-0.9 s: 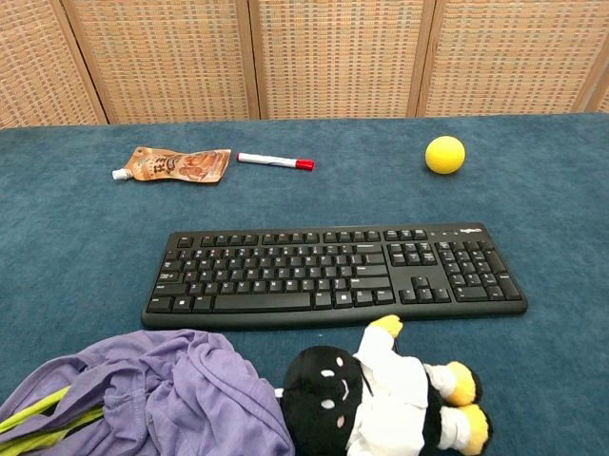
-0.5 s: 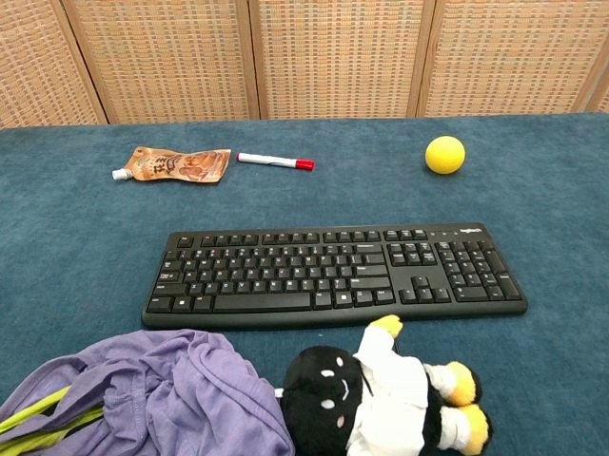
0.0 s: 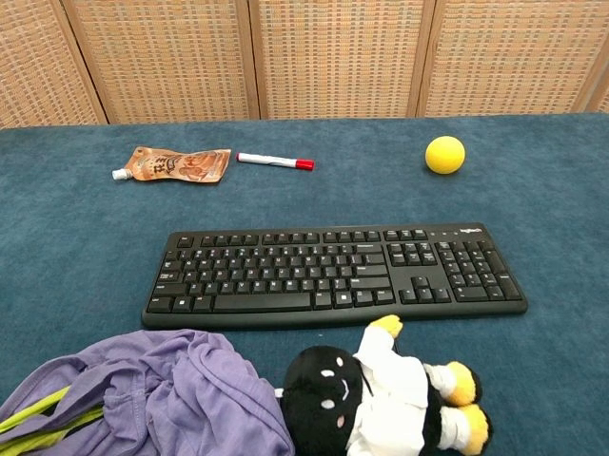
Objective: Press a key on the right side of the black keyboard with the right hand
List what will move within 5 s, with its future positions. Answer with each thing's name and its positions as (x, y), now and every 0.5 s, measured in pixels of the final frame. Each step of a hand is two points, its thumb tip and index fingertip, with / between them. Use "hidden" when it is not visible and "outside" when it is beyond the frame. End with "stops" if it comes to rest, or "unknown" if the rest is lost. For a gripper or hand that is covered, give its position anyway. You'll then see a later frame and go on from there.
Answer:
grey and black five-fingered robot hand: outside outside outside (607, 139)/(554, 135) (556, 166)/(505, 164) (511, 190)/(466, 187) (492, 202)/(451, 201) (481, 213)/(444, 215) (469, 219)/(434, 223) (454, 221)/(422, 226) (441, 224)/(410, 229)

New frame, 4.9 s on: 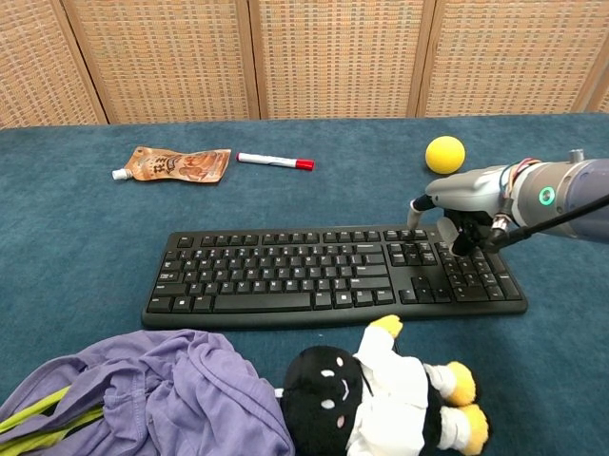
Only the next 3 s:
grey and black five-fingered robot hand: (442, 222)/(411, 228) (435, 229)/(404, 235) (433, 232)/(403, 237) (452, 187)/(417, 185) (521, 136)/(485, 124) (607, 100)/(575, 80) outside

